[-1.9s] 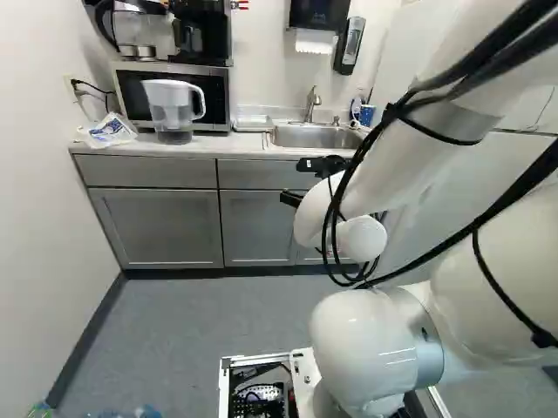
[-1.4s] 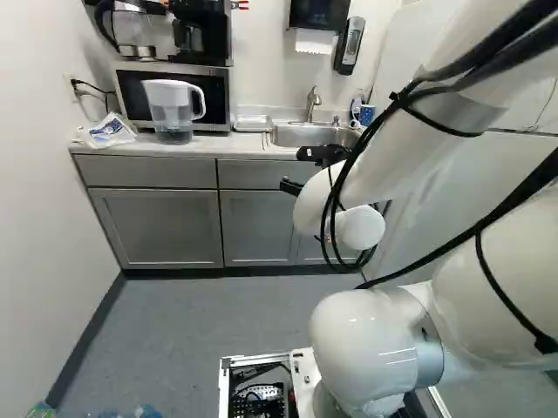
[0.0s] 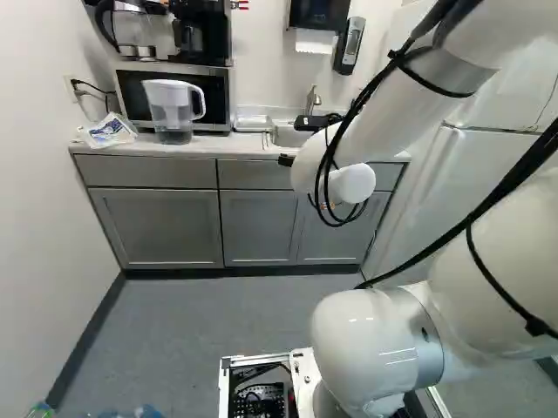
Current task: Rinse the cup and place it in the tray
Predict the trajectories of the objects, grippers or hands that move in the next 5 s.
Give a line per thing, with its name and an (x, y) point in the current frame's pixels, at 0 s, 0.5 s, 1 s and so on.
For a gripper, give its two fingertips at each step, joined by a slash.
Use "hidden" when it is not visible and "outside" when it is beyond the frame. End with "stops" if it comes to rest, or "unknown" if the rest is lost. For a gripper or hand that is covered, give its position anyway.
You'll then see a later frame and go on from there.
robot gripper: (280, 159)/(330, 163) (279, 153)/(329, 156) (279, 146)/(328, 149) (279, 139)/(328, 142) (279, 131)/(328, 135) (279, 123)/(328, 126) (279, 114)/(328, 118) (279, 106)/(329, 109) (280, 97)/(330, 101) (281, 88)/(332, 91) (281, 77)/(332, 80)

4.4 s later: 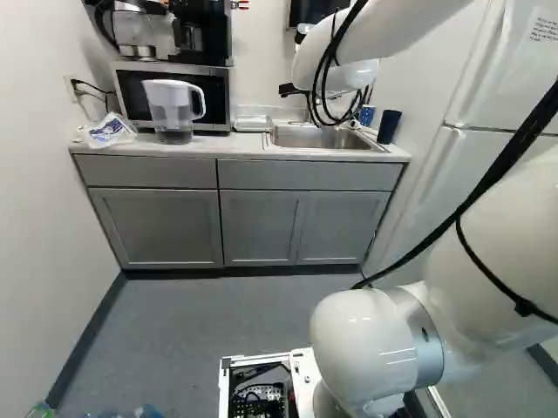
dark blue cup: (389, 126) (389, 126) (389, 126) (389, 126) (387, 126) (374, 126) (360, 126) (362, 130) (365, 134) (371, 138) (380, 141)
metal faucet handle: hidden hidden (312, 91) (312, 91) (310, 91) (296, 90) (278, 90) (273, 91) (269, 92) stops
robot gripper: (281, 90)/(331, 93) (281, 79)/(332, 82) (282, 68)/(333, 71) stops

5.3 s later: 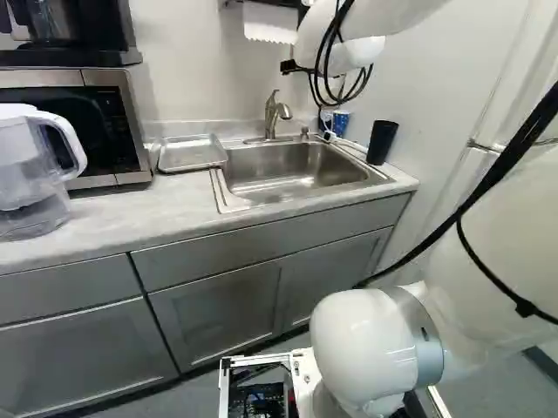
robot gripper: (282, 68)/(333, 71) (282, 68)/(332, 72) (280, 71)/(329, 77) (278, 76)/(325, 83) (277, 81)/(322, 89) (276, 84)/(318, 93) (274, 87)/(315, 95) (273, 90)/(312, 97) stops

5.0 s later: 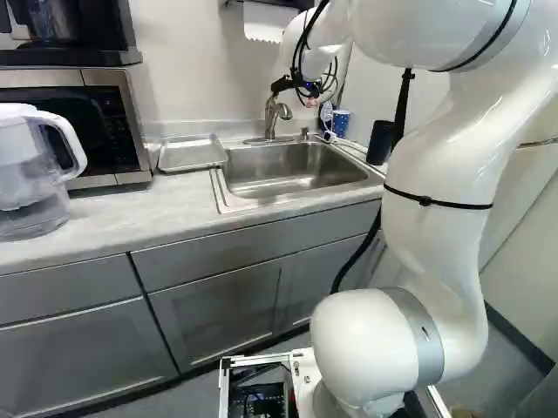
robot gripper: (273, 91)/(310, 99) (275, 92)/(311, 99) (273, 88)/(308, 96) (272, 86)/(307, 94) (271, 86)/(307, 94) (270, 88)/(308, 96) (271, 91)/(312, 101) (273, 96)/(317, 108) (277, 104)/(325, 115) (287, 113)/(337, 122) (289, 114)/(339, 123)

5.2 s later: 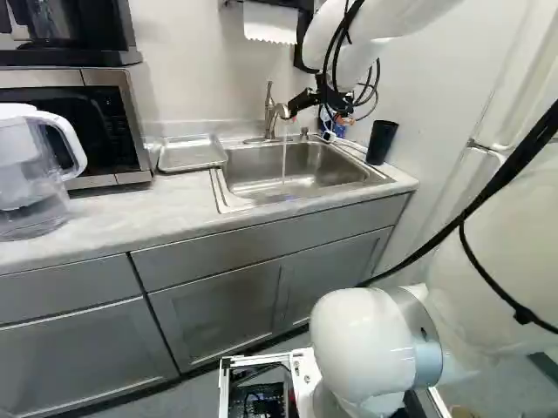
robot gripper: (290, 114)/(340, 123) (303, 115)/(351, 124) (315, 116)/(362, 125) (317, 117)/(362, 127) (319, 118)/(362, 130) (321, 119)/(362, 133) (320, 121)/(360, 138) (321, 126)/(359, 144) (326, 129)/(362, 148) (334, 128)/(366, 151) (342, 127)/(370, 154)

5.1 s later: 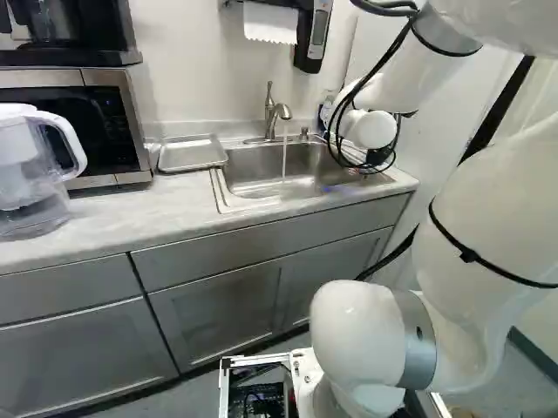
robot gripper: (344, 127)/(371, 155) (350, 128)/(375, 155) (356, 128)/(380, 154) (360, 129)/(383, 154) (361, 130)/(385, 153) (361, 134)/(389, 152) (361, 138)/(393, 150) (361, 138)/(393, 150) (365, 138)/(391, 148) (369, 139)/(390, 146) (371, 136)/(391, 143)

